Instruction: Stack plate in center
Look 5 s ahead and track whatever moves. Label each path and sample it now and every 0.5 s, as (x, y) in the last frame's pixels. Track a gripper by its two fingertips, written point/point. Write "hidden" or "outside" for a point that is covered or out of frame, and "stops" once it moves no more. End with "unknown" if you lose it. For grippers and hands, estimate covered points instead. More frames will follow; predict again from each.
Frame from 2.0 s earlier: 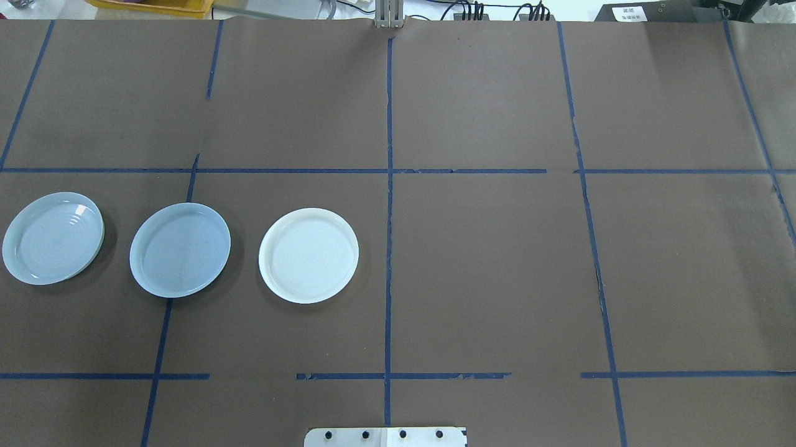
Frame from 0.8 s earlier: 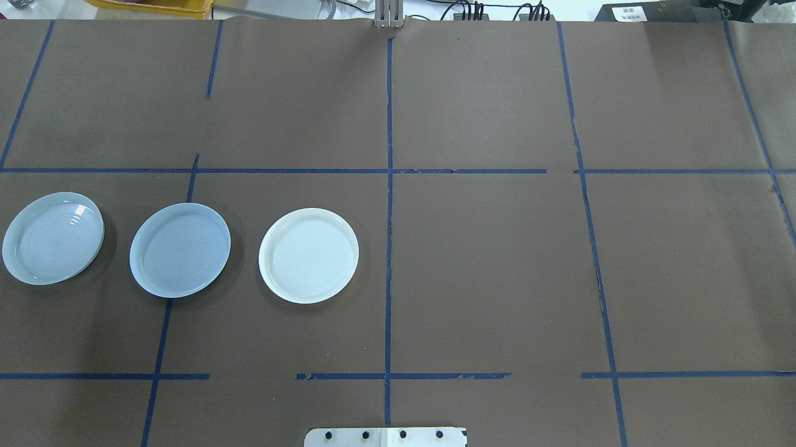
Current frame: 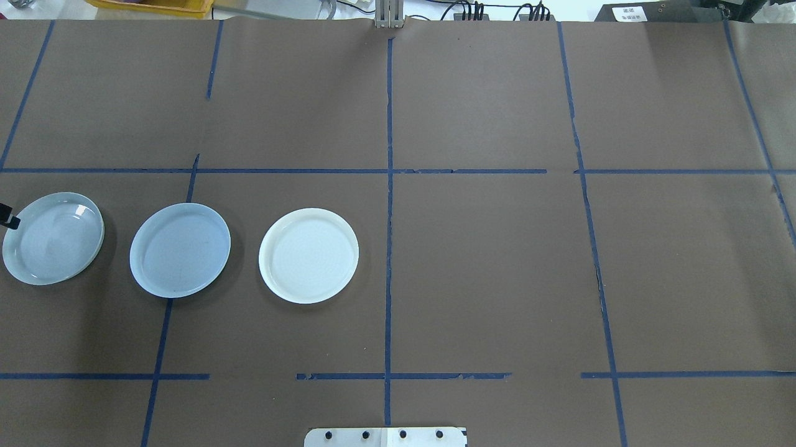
pale blue plate: (53, 238) (53, 238) (53, 238) (51, 240) (57, 246) (47, 221) (82, 206) (126, 221) (161, 233) (176, 245) (179, 250)
black robot gripper: (19, 225)/(0, 238) (26, 236)/(0, 250) (25, 240)/(0, 253) (15, 240)/(5, 246) (16, 242)/(10, 247) (4, 216)/(1, 221) (36, 210)/(30, 215) (78, 226)/(73, 230) (115, 238)/(110, 242) (144, 230)/(115, 241) (205, 213)/(160, 233)

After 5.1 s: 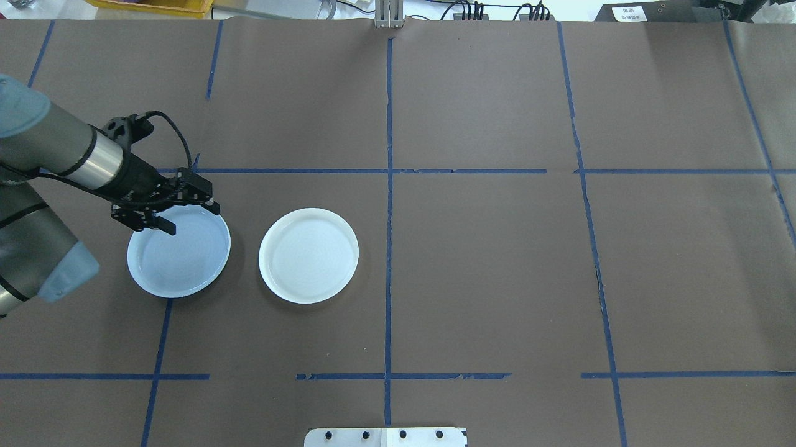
white plate: (308, 256) (308, 256) (308, 256) (309, 255) (309, 245) (259, 232) (177, 238) (161, 239) (170, 242) (179, 248) (178, 248)
black robot gripper: (219, 210)/(174, 231) (271, 233)/(227, 255) (279, 250)/(241, 269) (278, 260)/(261, 269) (264, 258)/(260, 263) (210, 242)/(206, 247) (130, 241)/(125, 246) (115, 241)/(110, 246) (120, 238)/(110, 245) (116, 229)/(92, 238) (81, 207)/(46, 218)

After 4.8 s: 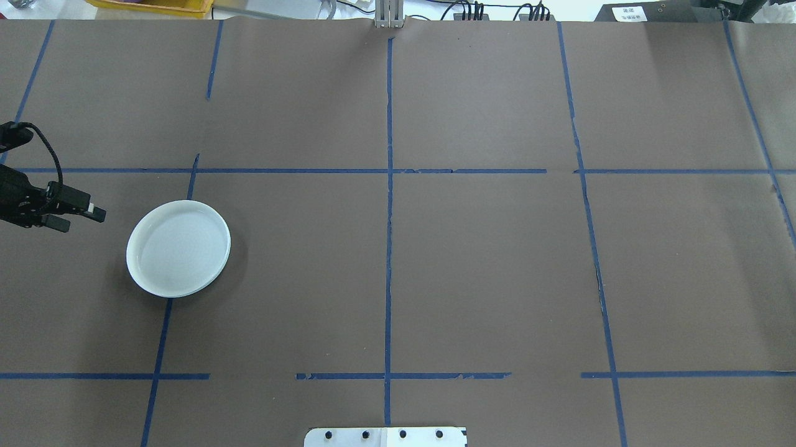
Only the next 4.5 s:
black robot gripper: (103, 216)/(68, 227) (42, 191)/(4, 202) outside outside outside outside outside outside outside outside

